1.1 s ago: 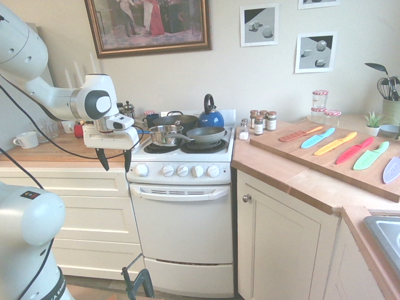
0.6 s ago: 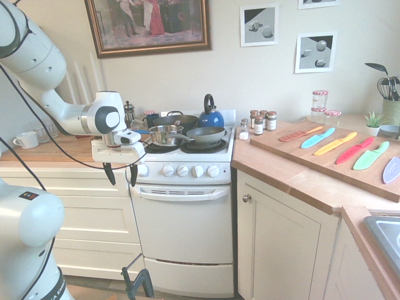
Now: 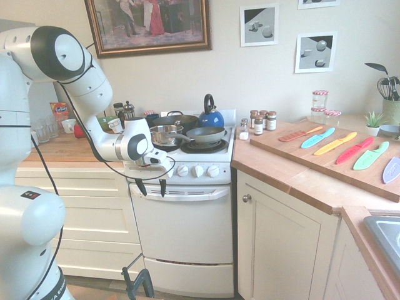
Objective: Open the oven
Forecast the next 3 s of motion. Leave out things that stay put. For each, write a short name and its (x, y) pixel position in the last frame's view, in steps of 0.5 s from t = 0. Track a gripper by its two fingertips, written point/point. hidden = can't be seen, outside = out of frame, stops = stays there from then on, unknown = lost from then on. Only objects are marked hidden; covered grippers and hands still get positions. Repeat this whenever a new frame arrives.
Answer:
white oven door: (183, 223) (183, 223) (183, 223) (183, 223) (182, 226) (181, 230) (179, 234)
robot gripper: (146, 195)/(163, 197) (150, 194)/(167, 196) (153, 190)/(170, 191) (156, 193)/(174, 194) (160, 202)/(179, 202) (164, 216)/(184, 216) (168, 229)/(189, 229)

